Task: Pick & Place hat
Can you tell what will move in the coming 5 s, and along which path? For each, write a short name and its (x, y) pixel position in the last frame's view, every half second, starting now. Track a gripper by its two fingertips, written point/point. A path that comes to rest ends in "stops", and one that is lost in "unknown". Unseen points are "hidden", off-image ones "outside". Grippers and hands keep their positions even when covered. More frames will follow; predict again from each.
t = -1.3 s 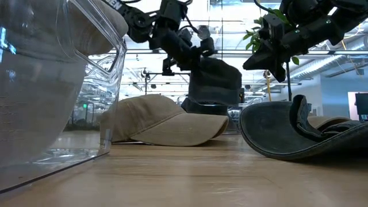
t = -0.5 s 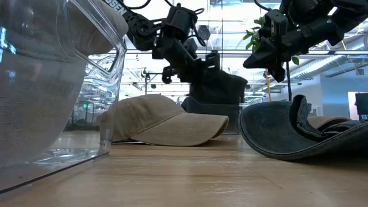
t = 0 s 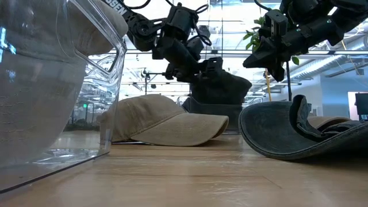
tan baseball cap: (328, 124) (328, 124) (328, 124) (328, 124) (328, 124) (328, 124) (328, 124) (328, 124) (328, 124) (321, 118) (289, 111)
robot's left gripper: (201, 78)/(214, 78) (175, 42)/(191, 43) (170, 33)/(171, 33) (166, 34)/(166, 34) (154, 36)/(154, 36) (124, 46)/(124, 46) (112, 49)/(112, 49) (111, 51)/(110, 51) (111, 51)/(111, 51) (112, 51)/(112, 51) (114, 50)/(114, 50)
robot's right gripper: (243, 65)/(243, 65) (242, 66)/(242, 66) (242, 66)/(242, 66) (243, 66)/(243, 66) (235, 43)/(235, 43) (224, 26)/(224, 26) (269, 69)/(269, 69) (326, 92)/(332, 94) (327, 113)/(345, 122) (304, 112)/(317, 120) (299, 108)/(300, 109)

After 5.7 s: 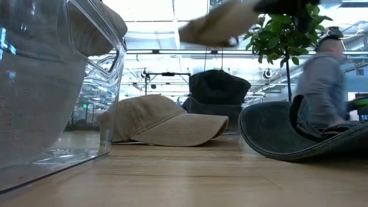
tan baseball cap: (221, 24) (202, 6) (191, 2) (189, 2) (189, 3) hidden hidden hidden hidden hidden hidden
robot's left gripper: (127, 31)/(128, 28) outside outside outside outside outside outside outside outside outside outside
robot's right gripper: (254, 14)/(254, 14) outside outside outside outside/(213, 5) (225, 22)/(229, 31) (227, 27)/(231, 31) (228, 30)/(232, 35) (230, 26)/(233, 30) stops

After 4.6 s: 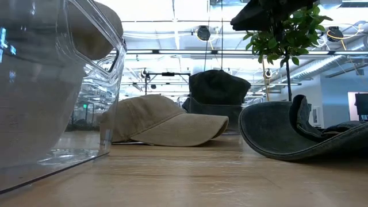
robot's left gripper: outside outside outside outside outside outside (136, 11)/(136, 10) (143, 19)/(143, 19) (136, 38)/(136, 38) (133, 56)/(132, 56) (135, 60)/(135, 59)
robot's right gripper: (231, 26)/(232, 29) (231, 26)/(232, 29) (231, 26)/(233, 29) (231, 26)/(233, 29) (231, 27)/(233, 29) (236, 39)/(236, 40) (281, 59)/(281, 59) (314, 45)/(314, 45) (314, 62)/(314, 62) (328, 70)/(328, 70) (317, 71)/(328, 72)

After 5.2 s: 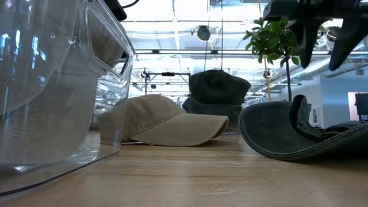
dark baseball cap: (219, 92) (219, 92) (219, 92) (219, 92) (219, 92) (217, 93) (216, 93) (215, 94) (213, 99) (208, 104) (206, 104)
dark baseball cap: (308, 130) (308, 130) (317, 132) (288, 105) (242, 69) (208, 49) (204, 40) (201, 49) (208, 81) (209, 88) (209, 85)
clear plastic bin: (220, 116) (220, 116) (220, 116) (220, 116) (220, 116) (220, 116) (220, 116) (220, 116) (219, 116) (215, 116) (212, 116)
robot's left gripper: (135, 60)/(135, 59) (135, 60)/(135, 60) (135, 60)/(135, 59) (140, 53)/(140, 53) (153, 41)/(153, 41) (156, 35)/(156, 35) stops
robot's right gripper: (307, 73)/(329, 75) (276, 109)/(311, 115) (315, 131)/(323, 131) (256, 69)/(257, 69) (226, 18)/(226, 18) (203, 18)/(203, 18) (200, 5)/(200, 5) (197, 17)/(197, 17) (211, 55)/(211, 55) (216, 69)/(216, 69) (218, 69)/(218, 69)

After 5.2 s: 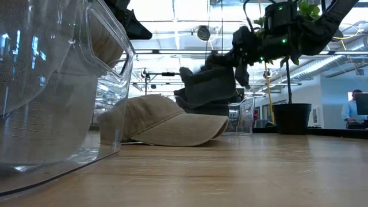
dark baseball cap: (209, 84) (207, 85) (209, 88) (213, 90) (216, 92) stops
robot's left gripper: (155, 35)/(155, 35) (155, 35)/(155, 35) (155, 35)/(155, 35) (155, 35)/(155, 35) (155, 36)/(155, 35) (156, 35)/(156, 35) (154, 41)/(154, 40) (153, 39)/(153, 29) (150, 48)/(162, 30) (139, 84)/(164, 74) (134, 123)/(165, 115)
robot's right gripper: (219, 62)/(219, 61) (217, 62)/(217, 62) (230, 87)/(230, 87) (233, 85)/(234, 80) (239, 84)/(244, 76) (243, 46)/(248, 48) (233, 47)/(233, 47) (278, 83)/(278, 83) (308, 99)/(308, 99) stops

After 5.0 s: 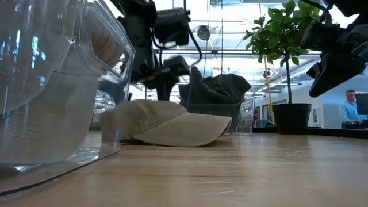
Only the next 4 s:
tan baseball cap: (162, 124) (162, 125) (161, 118) (149, 51) hidden hidden (95, 29) stops
robot's left gripper: (134, 123)/(165, 115) (137, 148)/(165, 146) (157, 121)/(160, 121) (147, 48)/(149, 46) outside outside outside outside outside
robot's right gripper: (309, 96)/(309, 96) (310, 96)/(310, 96) (309, 95)/(309, 95) (302, 89)/(302, 89) (302, 101)/(302, 101) (307, 120)/(307, 120) (311, 126)/(311, 126) (310, 126)/(310, 126) (304, 124)/(304, 124)

